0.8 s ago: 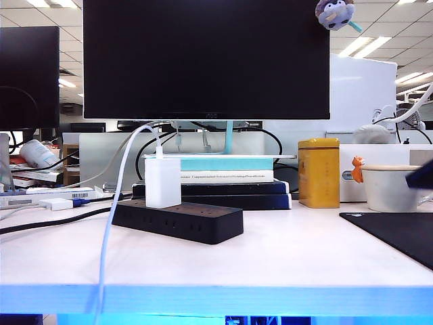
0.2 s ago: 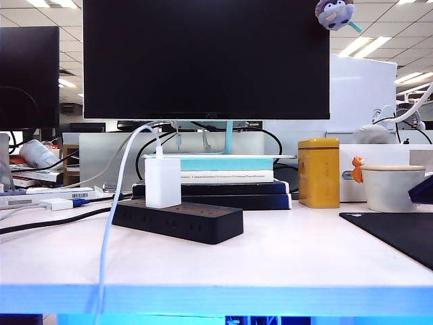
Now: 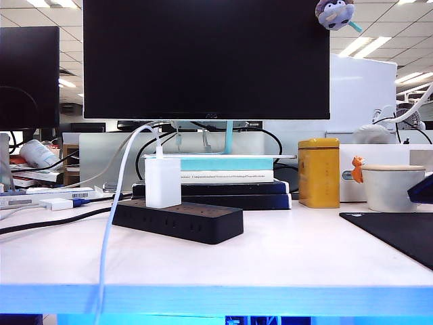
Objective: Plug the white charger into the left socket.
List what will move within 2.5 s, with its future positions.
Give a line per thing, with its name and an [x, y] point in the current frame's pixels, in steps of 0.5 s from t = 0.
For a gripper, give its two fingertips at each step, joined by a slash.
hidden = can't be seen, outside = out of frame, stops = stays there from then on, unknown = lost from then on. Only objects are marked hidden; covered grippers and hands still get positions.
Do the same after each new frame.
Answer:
robot's right gripper: [417, 190]/[418, 191] [418, 191]/[420, 191] outside outside stops

